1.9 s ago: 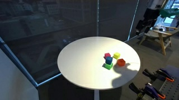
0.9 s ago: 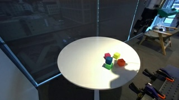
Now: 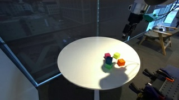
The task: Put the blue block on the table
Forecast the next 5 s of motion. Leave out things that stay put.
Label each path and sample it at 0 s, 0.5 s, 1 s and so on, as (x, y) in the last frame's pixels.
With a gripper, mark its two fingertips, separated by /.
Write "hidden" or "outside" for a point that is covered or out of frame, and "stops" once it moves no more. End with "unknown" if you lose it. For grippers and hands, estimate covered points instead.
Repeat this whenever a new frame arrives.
gripper: (129, 36)/(124, 39) (123, 41)/(119, 44) (118, 45)/(114, 50) (116, 48)/(112, 52) (116, 48)/(110, 51) (115, 50)/(109, 54) (113, 52)/(108, 56) (113, 52)/(108, 56) (114, 54)/(108, 58) (112, 55)/(107, 59) (111, 57)/(107, 60)

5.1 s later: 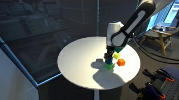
blue block: (109, 60) (109, 59) (109, 57) (111, 54) (113, 50) (117, 48) (120, 47) (121, 46) (122, 46) (122, 47) (121, 48)
gripper: (111, 57)/(107, 60) (110, 57)/(107, 60) (110, 55)/(107, 58) (112, 52)/(109, 54) (115, 48)/(112, 50) (119, 46)/(115, 48) (122, 45)/(118, 47) (125, 45)/(121, 47) (124, 45)/(120, 47) (124, 46)/(120, 47) (123, 47)/(119, 48)

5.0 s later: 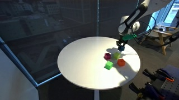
blue block: (121, 48) (121, 49) (121, 52) stops
gripper: (123, 47)/(119, 48) (123, 48)/(119, 49) (123, 47)/(117, 48) (122, 47)/(115, 49) (117, 47)/(111, 49) (114, 48)/(108, 51) (114, 46)/(108, 49) (116, 43)/(110, 46) (120, 41)/(114, 44) (124, 40)/(117, 43) (126, 37)/(119, 40)

